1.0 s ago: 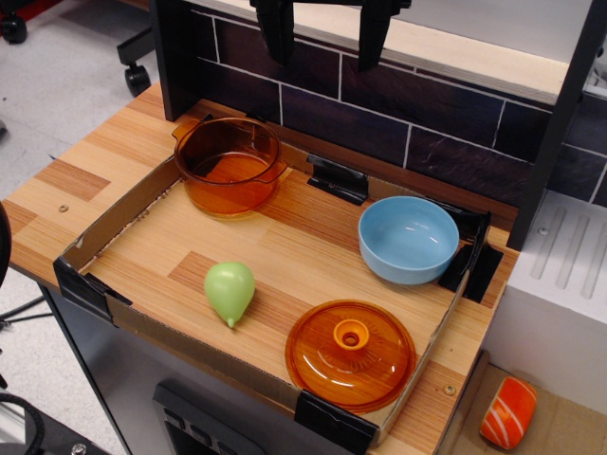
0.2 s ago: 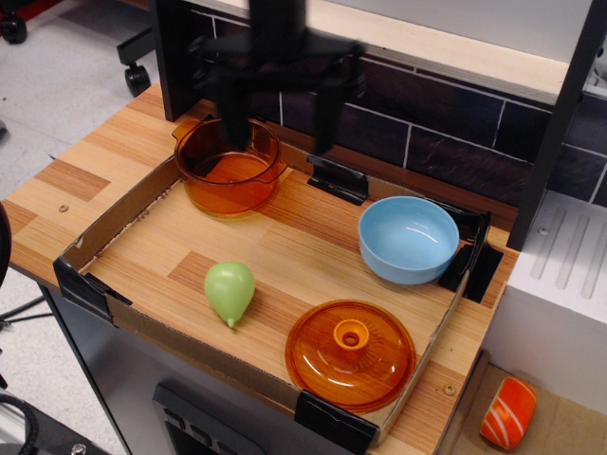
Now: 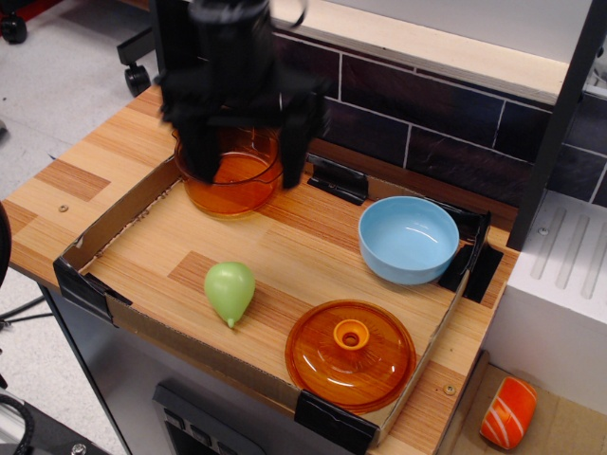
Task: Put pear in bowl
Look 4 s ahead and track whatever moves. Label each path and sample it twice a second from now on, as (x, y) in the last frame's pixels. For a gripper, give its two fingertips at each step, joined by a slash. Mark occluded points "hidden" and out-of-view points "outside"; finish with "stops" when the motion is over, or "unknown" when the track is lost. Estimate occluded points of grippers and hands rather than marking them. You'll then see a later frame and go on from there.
green toy pear: (230, 292) (228, 292) (221, 290) (215, 287) (254, 222) (326, 219) (397, 216) (411, 234) (415, 246)
black robot gripper: (204, 181)/(290, 186) (183, 246)/(257, 256) (191, 286)/(249, 295) (184, 284)/(241, 289) (222, 223)/(283, 224) (294, 223)/(354, 220) (366, 223)/(426, 216) (371, 214)/(444, 207) (344, 194)/(426, 190)

